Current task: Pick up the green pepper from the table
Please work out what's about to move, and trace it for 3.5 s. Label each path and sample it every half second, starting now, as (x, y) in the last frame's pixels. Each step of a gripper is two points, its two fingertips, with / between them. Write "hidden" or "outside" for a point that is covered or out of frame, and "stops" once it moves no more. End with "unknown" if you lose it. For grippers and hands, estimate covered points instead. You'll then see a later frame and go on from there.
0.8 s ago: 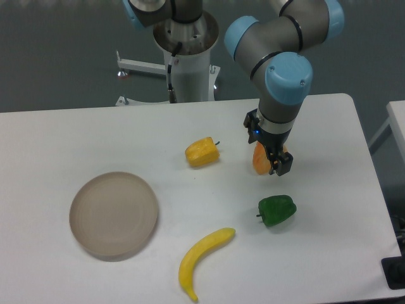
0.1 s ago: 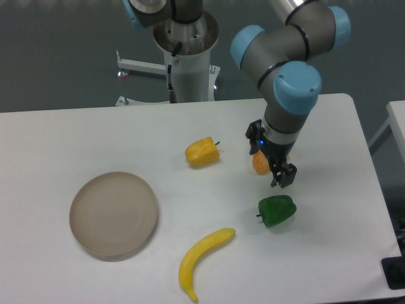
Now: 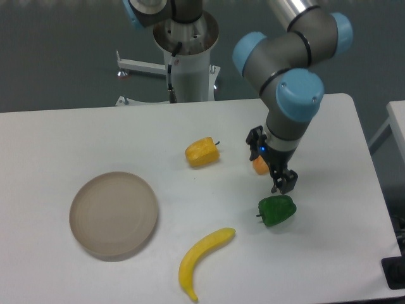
green bell pepper: (277, 210) (277, 210) (277, 210) (277, 210) (277, 207) (269, 189) (257, 165) (252, 159)
gripper: (274, 189)/(254, 160) (273, 221)/(255, 191) (284, 223)/(267, 193) (282, 225)/(267, 195) (275, 216)/(273, 212) (269, 193)/(269, 192) (249, 157)/(249, 156) (253, 163)/(251, 160)

